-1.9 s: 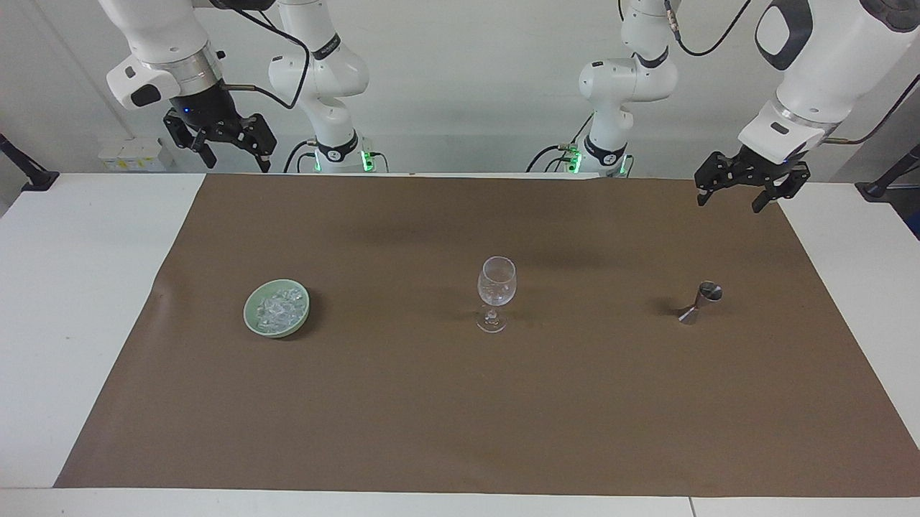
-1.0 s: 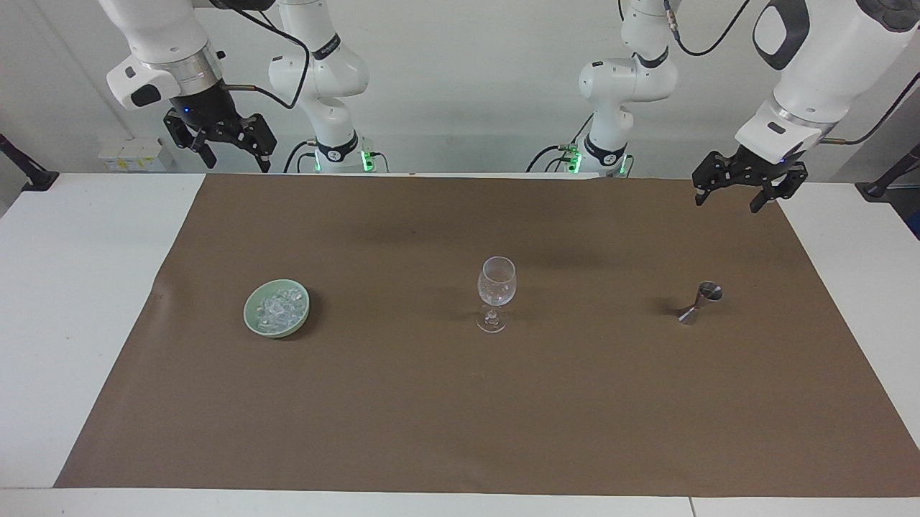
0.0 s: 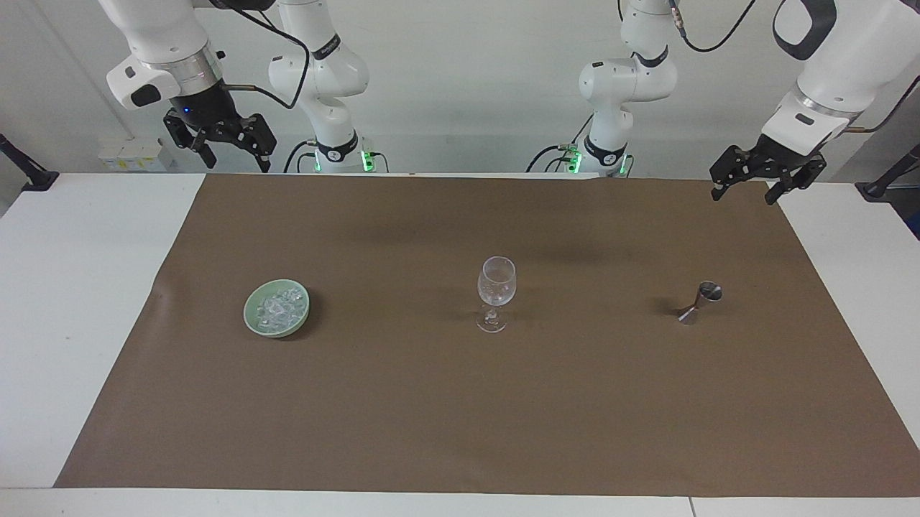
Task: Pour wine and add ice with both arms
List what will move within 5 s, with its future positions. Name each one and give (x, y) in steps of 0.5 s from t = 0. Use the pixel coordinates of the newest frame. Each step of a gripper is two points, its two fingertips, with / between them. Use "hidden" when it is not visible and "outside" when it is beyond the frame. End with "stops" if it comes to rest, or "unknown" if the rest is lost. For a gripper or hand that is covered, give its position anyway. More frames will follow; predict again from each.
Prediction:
robot's left gripper: (718, 197)/(767, 200) (731, 199)/(765, 194) (739, 214)/(749, 200) (750, 245)/(741, 220) (756, 260)/(737, 231) (753, 288)/(729, 256) (749, 301)/(723, 268) (742, 305)/(716, 273) (743, 306)/(716, 274) (742, 306)/(716, 274) (730, 310)/(706, 276)

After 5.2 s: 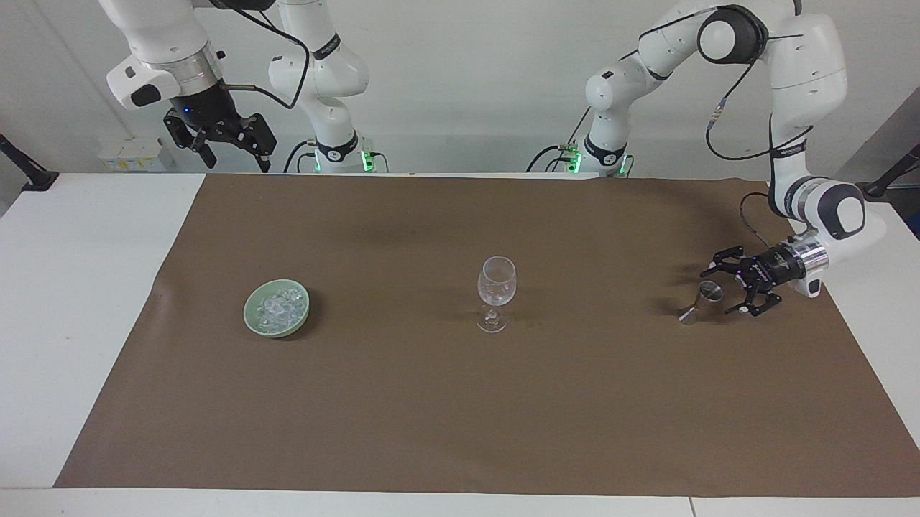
robot's left gripper: (727, 312)/(703, 278) (723, 317)/(701, 283) (715, 321)/(694, 286) (711, 323)/(690, 289) (710, 323)/(689, 290) (707, 322)/(688, 293) (704, 321)/(688, 296) (701, 319)/(688, 298) (697, 315)/(688, 302) stops

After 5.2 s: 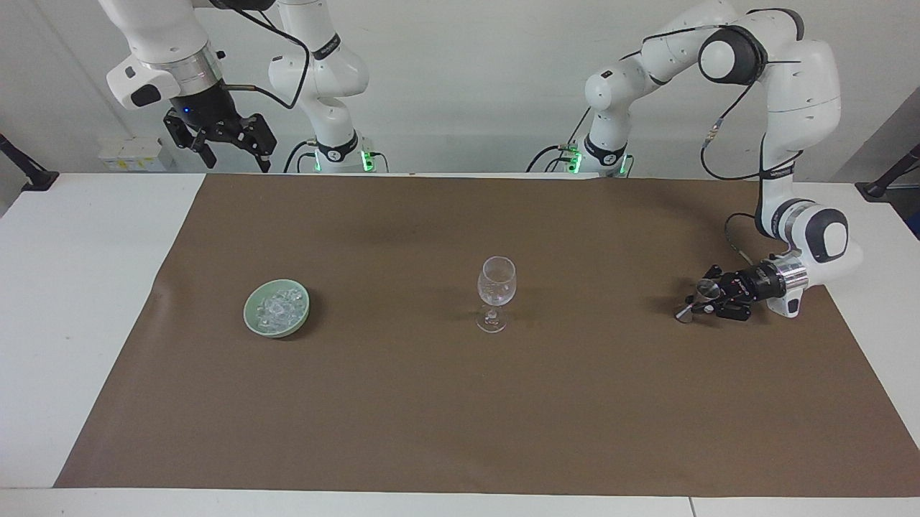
metal jigger: (697, 300) (687, 305) (666, 318) (641, 322) (623, 314) (603, 298) (582, 289) (571, 288) (561, 284) (550, 280) (544, 279)
robot's left gripper: (693, 310)/(688, 303) (683, 314)/(678, 307) (662, 328)/(658, 320) (637, 338)/(632, 329) (621, 326)/(616, 318) (599, 309)/(593, 301) (588, 301)/(581, 294) (571, 301)/(564, 294) (564, 299)/(557, 292) (549, 292)/(542, 285) (547, 291)/(540, 285)

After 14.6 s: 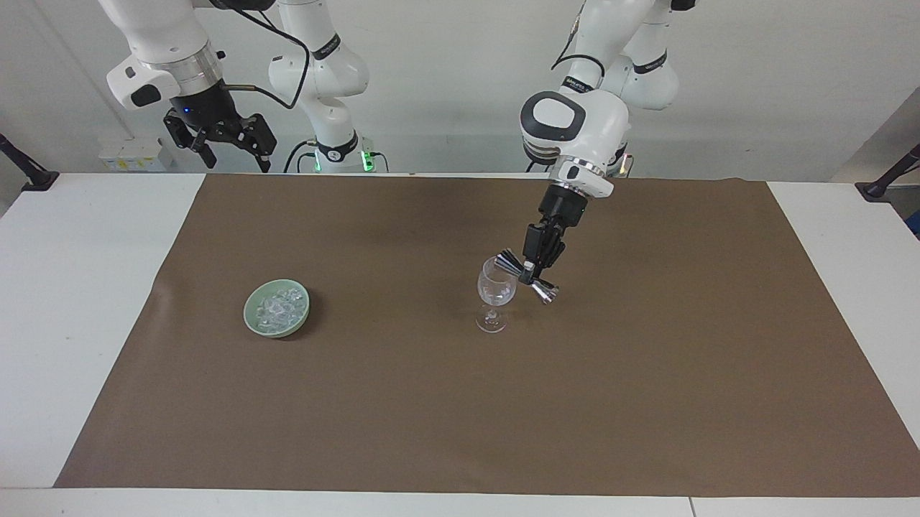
metal jigger: (526, 276) (536, 279) (579, 278) (633, 273) (673, 263) (689, 263) (699, 272) (703, 280) (705, 287) stops
robot's left gripper: (526, 283)/(529, 285) (530, 284)/(532, 286) (587, 293)/(584, 293) (638, 283)/(632, 281) (677, 271)/(669, 268) (689, 274)/(681, 268) (698, 283)/(691, 276) (699, 292)/(692, 285) (705, 299)/(698, 291) stops
robot's right gripper: (214, 164)/(264, 168) (214, 164)/(264, 168) (214, 164)/(264, 168) (214, 164)/(264, 168) (214, 164)/(264, 168) (212, 169)/(263, 173) (227, 216)/(276, 217) (243, 257)/(289, 248) (247, 288)/(290, 273) (255, 317)/(293, 297) (256, 320)/(293, 298)

